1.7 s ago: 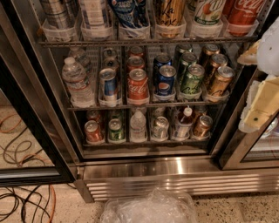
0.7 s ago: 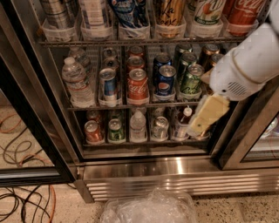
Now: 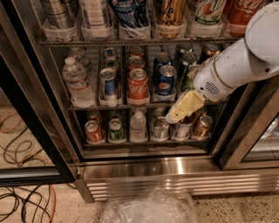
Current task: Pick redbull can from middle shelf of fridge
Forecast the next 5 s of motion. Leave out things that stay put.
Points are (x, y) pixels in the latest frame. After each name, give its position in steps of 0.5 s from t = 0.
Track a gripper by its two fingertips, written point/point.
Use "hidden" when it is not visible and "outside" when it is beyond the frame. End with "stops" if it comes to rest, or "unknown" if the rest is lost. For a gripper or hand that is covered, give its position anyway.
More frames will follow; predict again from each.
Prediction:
robot gripper with yellow fingers: (168, 120)/(188, 75) (162, 120)/(185, 76) (142, 122)/(173, 79) (115, 124)/(157, 83) (88, 127)/(140, 88) (82, 130)/(136, 92) (65, 139)/(121, 104) (71, 150)/(133, 123) (73, 152)/(138, 128) (72, 147)/(136, 126) (72, 134)/(134, 122)

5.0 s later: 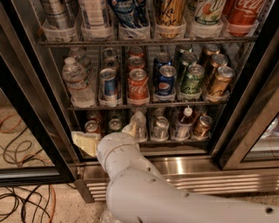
robot gripper with yellow fingers: (72, 134)/(134, 122) (73, 125)/(135, 117) (73, 122)/(136, 115) (82, 112)/(132, 111) (89, 107)/(128, 107) (94, 103)/(122, 104) (92, 101)/(120, 103) (87, 102)/(121, 103) (89, 102)/(123, 102) (93, 99)/(125, 100) (96, 95)/(128, 97)

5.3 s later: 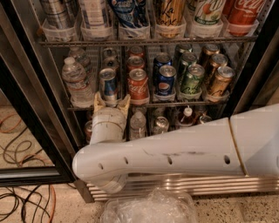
blue and silver Red Bull can: (109, 85) (108, 85) (109, 85) (111, 84) (113, 83) (115, 82) (116, 81) (116, 80) (114, 80) (113, 82) (116, 87)
robot gripper with yellow fingers: (98, 92)/(129, 95) (97, 91)/(127, 93) (98, 86)/(128, 88) (99, 81)/(128, 83) (102, 80)/(126, 82) (104, 79)/(125, 81) (105, 76)/(126, 79) (104, 75)/(127, 79) (101, 74)/(126, 79) (99, 75)/(125, 81) (102, 82)/(127, 87)

